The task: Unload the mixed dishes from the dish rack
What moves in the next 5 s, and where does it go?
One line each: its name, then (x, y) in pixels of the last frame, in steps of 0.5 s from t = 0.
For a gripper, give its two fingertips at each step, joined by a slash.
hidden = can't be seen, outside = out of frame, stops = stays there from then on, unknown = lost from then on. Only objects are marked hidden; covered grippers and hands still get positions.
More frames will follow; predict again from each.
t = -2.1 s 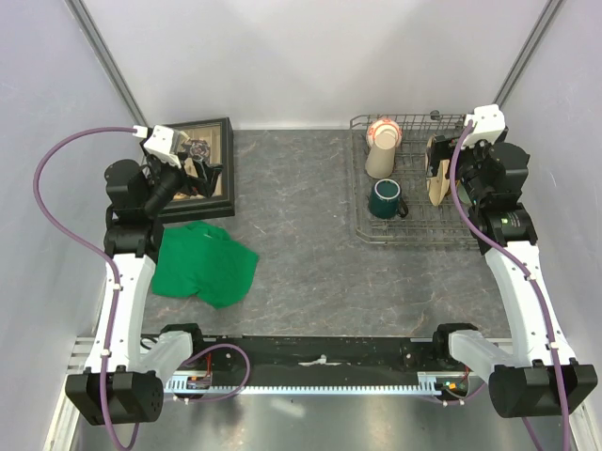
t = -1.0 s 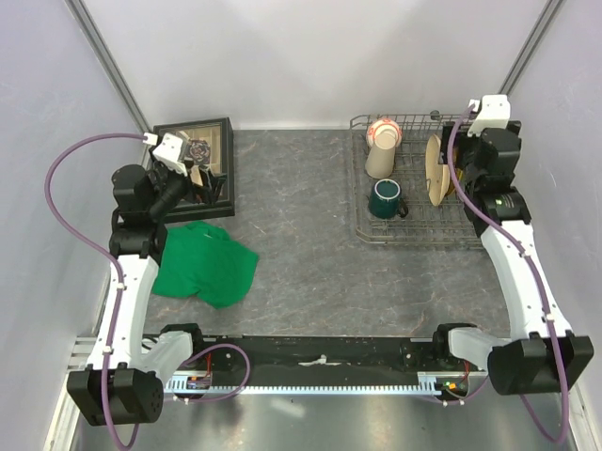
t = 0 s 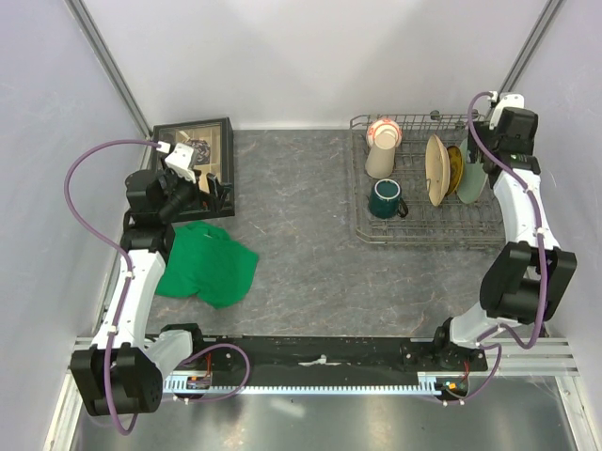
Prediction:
mint green plate with flower: (471, 170) (471, 170) (471, 170) (471, 170) (471, 170) (471, 170) (471, 170) (473, 169) (474, 169) (478, 164) (483, 151)
robot's right gripper: (479, 152)/(515, 151) (479, 165)/(513, 165) (472, 166)/(501, 164) (473, 167)/(493, 165) (477, 164)/(489, 163) (481, 162)/(488, 162) (480, 162)/(485, 161) (479, 163)/(484, 162) (480, 161)/(486, 161) (488, 154)/(494, 153) (496, 139)/(502, 139)

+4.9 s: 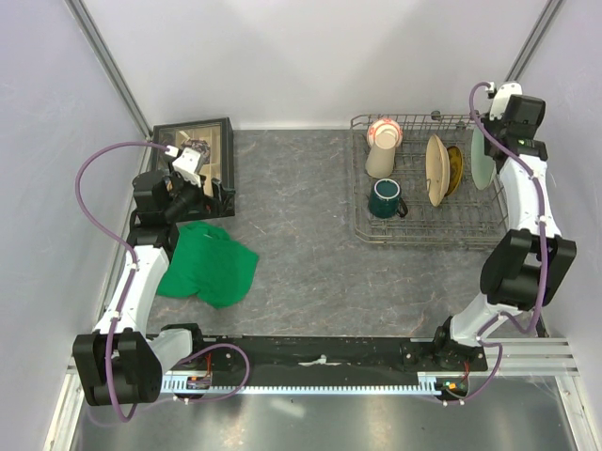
mint green plate with flower: (483, 155) (483, 134) (409, 165) (357, 219) (341, 236) (339, 234) (337, 233) (334, 238) (331, 237) (326, 235) (321, 232)
robot's left gripper: (206, 177)/(233, 190) (224, 179)/(245, 198) (261, 185)/(274, 215) (294, 180)/(300, 215) (311, 195)/(311, 228) (319, 217)/(318, 232) (319, 219)/(319, 221) (316, 224)/(316, 225) (313, 223)/(313, 224) (308, 220)/(308, 222) (302, 219)/(302, 221)
robot's right gripper: (495, 143)/(501, 142) (495, 124)/(502, 122) (418, 153)/(422, 149) (357, 208)/(360, 203) (340, 223)/(342, 217) (337, 221)/(339, 215) (338, 219)/(340, 213) (335, 222)/(340, 206) (338, 234)/(349, 200) (344, 234)/(357, 199) (347, 230)/(362, 196)

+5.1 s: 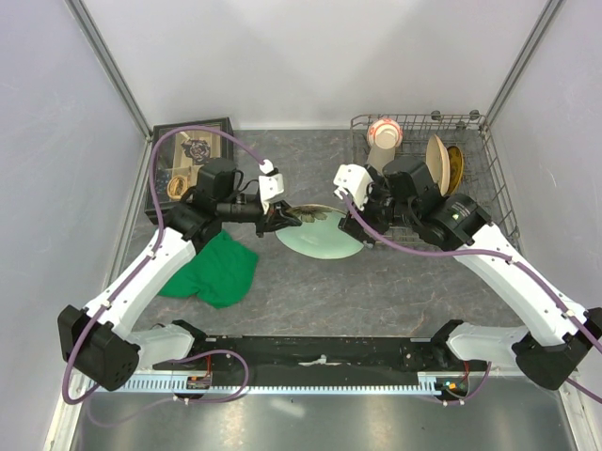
mint green plate with flower: (320, 231) (311, 219) (296, 188) (288, 171) (293, 162) (297, 154) (304, 157) (304, 159) stops
robot's left gripper: (300, 218)/(301, 220) (293, 211)/(293, 212) (273, 181)/(274, 183) (267, 172)/(268, 172) (275, 163)/(275, 163) (281, 160)/(282, 159) (289, 162)/(289, 161) (289, 165)/(290, 165) (288, 167)/(292, 163) (286, 169)/(293, 161) (279, 171)/(289, 163)
robot's right gripper: (348, 230)/(363, 196) (354, 231)/(370, 198) (363, 232)/(382, 200) (363, 221)/(386, 193) (362, 227)/(384, 201) (369, 225)/(392, 201) (367, 227)/(390, 203) (367, 228)/(390, 203) (367, 229)/(389, 204) (369, 228)/(392, 204) (373, 225)/(397, 201)

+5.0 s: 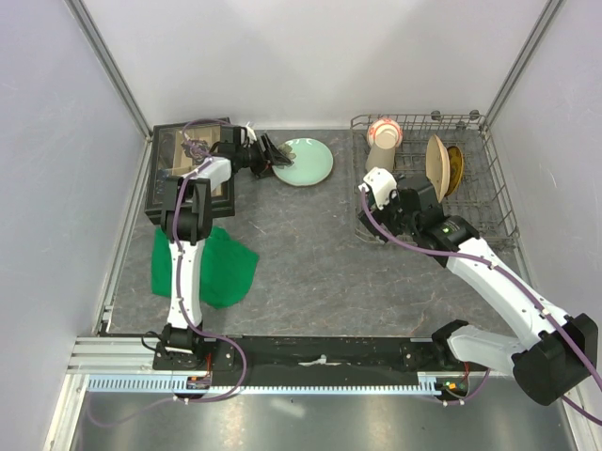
tan plate with bird pattern: (437, 170) (437, 170) (437, 170) (437, 170) (437, 170) (437, 170) (436, 169) (437, 170) (439, 164) (431, 150) (422, 155)
robot's left gripper: (279, 171)/(289, 163) (268, 172)/(282, 164) (261, 156)/(276, 151) (259, 164)/(276, 162) (260, 169)/(276, 167) (260, 172)/(276, 171) (247, 158)/(264, 163) (238, 162)/(257, 167) (234, 160)/(254, 165) (234, 152)/(253, 159) (251, 151)/(263, 164)
robot's right gripper: (373, 225)/(397, 201) (397, 198)/(429, 181) (416, 173)/(450, 164) (426, 168)/(460, 163) (427, 173)/(459, 170) (427, 171)/(452, 170) (430, 170)/(444, 169) (439, 170)/(447, 169) (442, 165)/(450, 165) (439, 146)/(446, 145) (436, 150)/(442, 147)

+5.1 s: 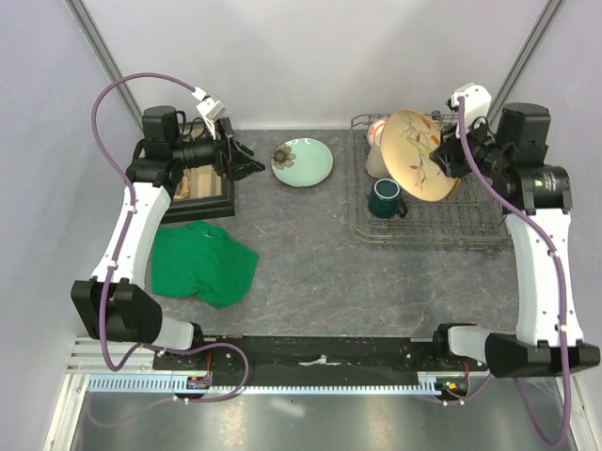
tan plate with bird pattern: (420, 156) (387, 191) (357, 221) (346, 229) (341, 229) (337, 233) (327, 222) (311, 189) (303, 160) (303, 153) (304, 151)
robot's left gripper: (253, 153)/(264, 166) (295, 174)/(299, 196) (319, 183)/(320, 209) (327, 197)/(326, 222) (328, 213)/(328, 223) (328, 213)/(328, 218) (320, 222)/(320, 226) (299, 182)/(300, 185) (288, 154)/(291, 154) stops
robot's right gripper: (432, 154)/(438, 150) (393, 187)/(397, 182) (367, 213)/(369, 207) (352, 221)/(354, 214) (349, 220)/(351, 214) (348, 220)/(350, 213) (347, 217)/(355, 198) (364, 213)/(377, 192) (367, 223)/(382, 203) (368, 228)/(382, 209) (368, 228)/(383, 209)

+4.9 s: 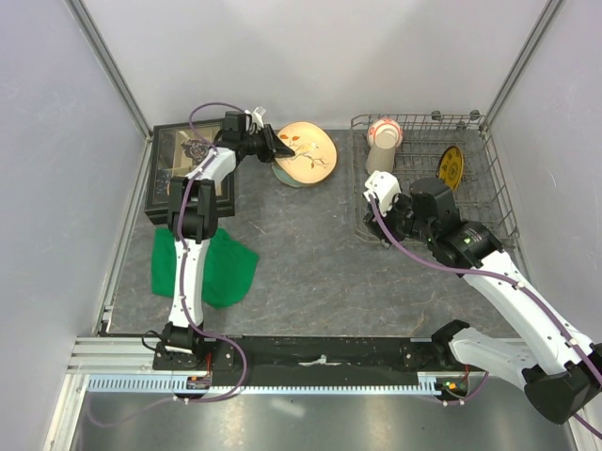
robot's left gripper: (291, 155)/(293, 153) (286, 152)/(288, 150) (286, 154)/(288, 152) (286, 155)/(288, 153) (286, 156)/(291, 152) (284, 160)/(292, 154) (279, 157)/(290, 151) (276, 159)/(287, 154) (272, 162)/(285, 158) (268, 164)/(281, 160) (267, 158)/(281, 155)
robot's right gripper: (368, 228)/(382, 209) (369, 229)/(384, 210) (369, 229)/(383, 210) (369, 230)/(383, 212) (369, 232)/(384, 213) (369, 233)/(383, 214) (369, 236)/(383, 217) (370, 238)/(384, 218) (370, 239)/(383, 219) (368, 241)/(381, 221) (370, 236)/(384, 218)

